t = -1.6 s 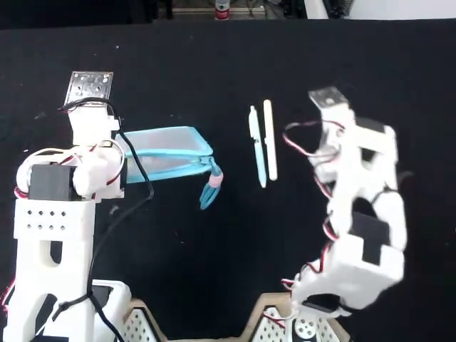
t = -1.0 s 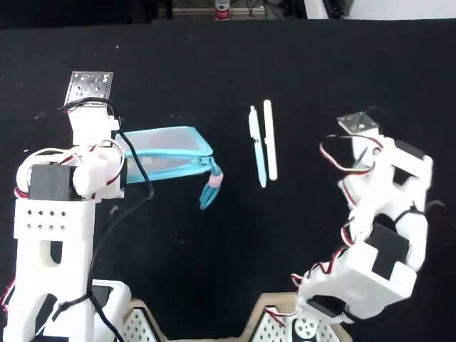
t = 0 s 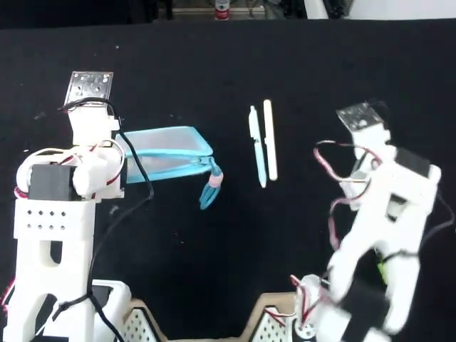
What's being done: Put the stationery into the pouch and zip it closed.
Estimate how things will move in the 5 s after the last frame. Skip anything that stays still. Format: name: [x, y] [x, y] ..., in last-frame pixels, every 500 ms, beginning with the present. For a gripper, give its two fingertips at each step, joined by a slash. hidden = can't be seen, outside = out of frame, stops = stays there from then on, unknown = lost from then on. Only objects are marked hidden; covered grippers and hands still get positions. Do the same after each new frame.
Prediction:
blue mesh zipper pouch: [162, 154] [162, 154] [162, 154] [162, 154] [162, 154] [162, 154] [162, 154] [162, 154] [182, 155] [178, 155] [176, 153]
green marker: [372, 241] [288, 204] [208, 170] [181, 157] [173, 159] [157, 163] [139, 167] [139, 167] [157, 170] [152, 170] [150, 169]
left gripper: [116, 163]/[114, 155] [116, 163]/[114, 155] [116, 163]/[114, 155] [116, 163]/[114, 155] [116, 163]/[114, 155] [116, 163]/[114, 155] [116, 163]/[114, 155] [116, 163]/[114, 155] [135, 165]/[134, 157] [131, 164]/[130, 156] [130, 164]/[129, 155]
right gripper: [358, 210]/[370, 207] [276, 186]/[296, 174] [197, 164]/[220, 145] [170, 155]/[189, 138] [163, 159]/[178, 145] [175, 161]/[192, 143] [192, 161]/[211, 138] [209, 150]/[231, 131] [160, 199]/[176, 167] [149, 186]/[164, 165] [146, 177]/[162, 161]

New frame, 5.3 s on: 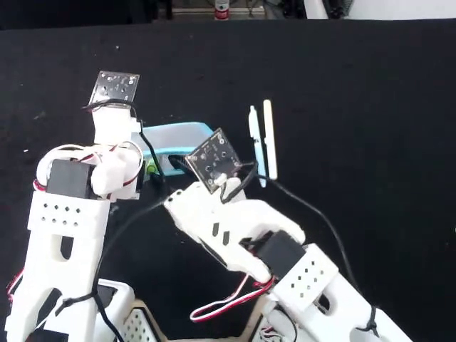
blue mesh zipper pouch: [178, 150] [173, 151] [171, 155] [170, 161] [165, 164] [156, 160] [147, 154] [144, 153] [140, 152] [139, 150] [143, 150]
green marker: [152, 167] [147, 168] [144, 170] [142, 172] [137, 175] [130, 169] [125, 160] [129, 156] [132, 152] [137, 150] [143, 152]
left gripper: [132, 163]/[130, 155] [128, 164]/[126, 156] [125, 168]/[123, 159] [122, 170]/[120, 162] [115, 167]/[114, 159] [107, 164]/[107, 155] [101, 159]/[100, 150] [97, 148]/[97, 140] [92, 138]/[95, 130] [90, 135]/[93, 127] [95, 143]/[96, 135]
right gripper: [152, 174]/[170, 157] [149, 174]/[165, 157] [156, 171]/[173, 155] [177, 152]/[195, 140] [221, 131]/[242, 122] [249, 131]/[271, 124] [255, 141]/[275, 134] [253, 145]/[273, 139] [251, 150]/[270, 144] [250, 153]/[268, 148] [233, 155]/[252, 146]

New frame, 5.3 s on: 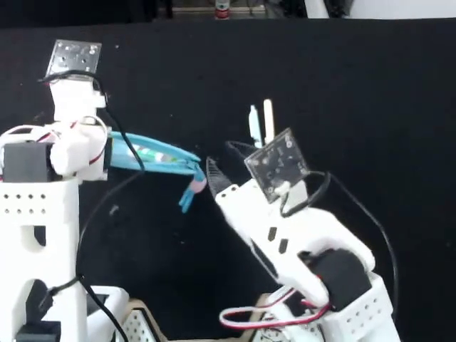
green marker: [147, 153] [147, 155] [151, 161] [157, 163] stops
white pen: [270, 140] [270, 140] [270, 140] [270, 140] [270, 140] [271, 140] [279, 139] [286, 138] hidden hidden hidden
left gripper: [101, 150]/[102, 142] [94, 158]/[93, 149] [98, 164]/[96, 156] [101, 166]/[99, 158] stops
right gripper: [209, 157]/[227, 143] [248, 137]/[268, 131] [258, 135]/[279, 131] [258, 135]/[279, 132] [262, 127]/[280, 125] [265, 125]/[276, 124] [273, 120]/[282, 119] [287, 123]/[296, 122] [313, 141]/[322, 140] [345, 166]/[354, 165] [358, 192]/[367, 190]

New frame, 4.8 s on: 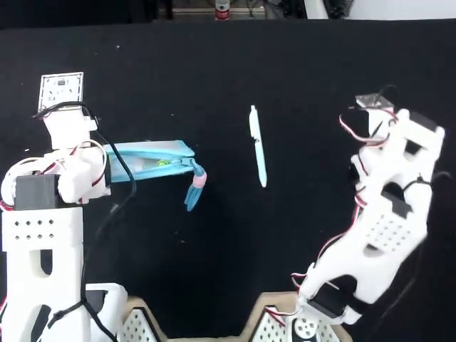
white pen: hidden hidden hidden hidden hidden hidden hidden hidden [249, 160] [181, 158] [169, 155]
left gripper: [102, 167]/[100, 158] [102, 167]/[100, 158] [102, 167]/[100, 158] [102, 167]/[100, 158] [102, 167]/[100, 158] [102, 167]/[100, 158] [102, 167]/[100, 158] [102, 167]/[100, 158] [102, 167]/[100, 158] [103, 167]/[101, 158] [112, 167]/[110, 158]
right gripper: [357, 179]/[366, 177] [360, 212]/[369, 209] [350, 214]/[359, 211] [351, 220]/[360, 215] [352, 223]/[361, 219] [352, 221]/[361, 217] [349, 213]/[361, 210] [306, 178]/[321, 172] [240, 147]/[257, 136] [178, 142]/[192, 126] [165, 137]/[179, 123]

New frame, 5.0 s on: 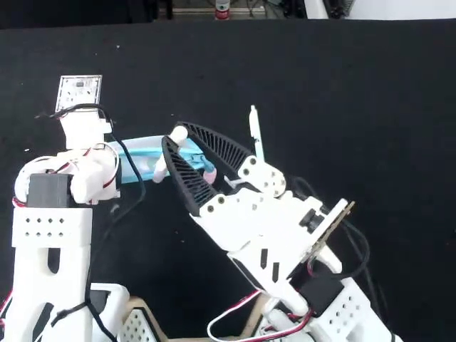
white pen: [169, 155] [168, 148] [157, 157] [148, 164] stops
light blue pen: [258, 146] [258, 146] [258, 146] [258, 146] [258, 146] [258, 146] [258, 146] [274, 156] [298, 186] [293, 183] [285, 169]
right gripper: [165, 137]/[179, 123] [165, 130]/[179, 117] [161, 146]/[179, 128] [169, 153]/[190, 134] [241, 125]/[261, 115] [260, 140]/[281, 136] [250, 146]/[268, 143] [268, 149]/[276, 145] [291, 182]/[300, 177] [287, 182]/[297, 175] [279, 167]/[288, 163]

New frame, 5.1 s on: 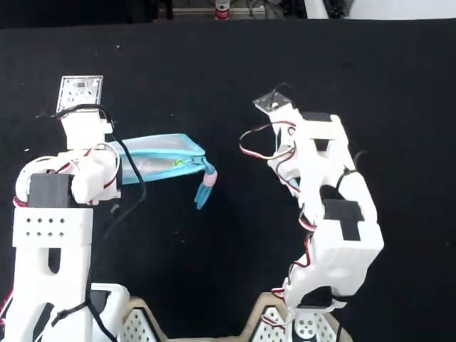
light blue pen: [284, 167] [285, 169] [284, 182] [218, 160] [175, 147] [164, 151] [153, 163] stops
right gripper: [278, 165]/[286, 160] [279, 164]/[287, 160] [266, 158]/[277, 152] [204, 151]/[219, 136] [165, 144]/[180, 127] [155, 150]/[169, 132] [168, 157]/[188, 136] [208, 151]/[230, 134] [212, 159]/[233, 143] [205, 169]/[225, 150] [202, 178]/[221, 156]

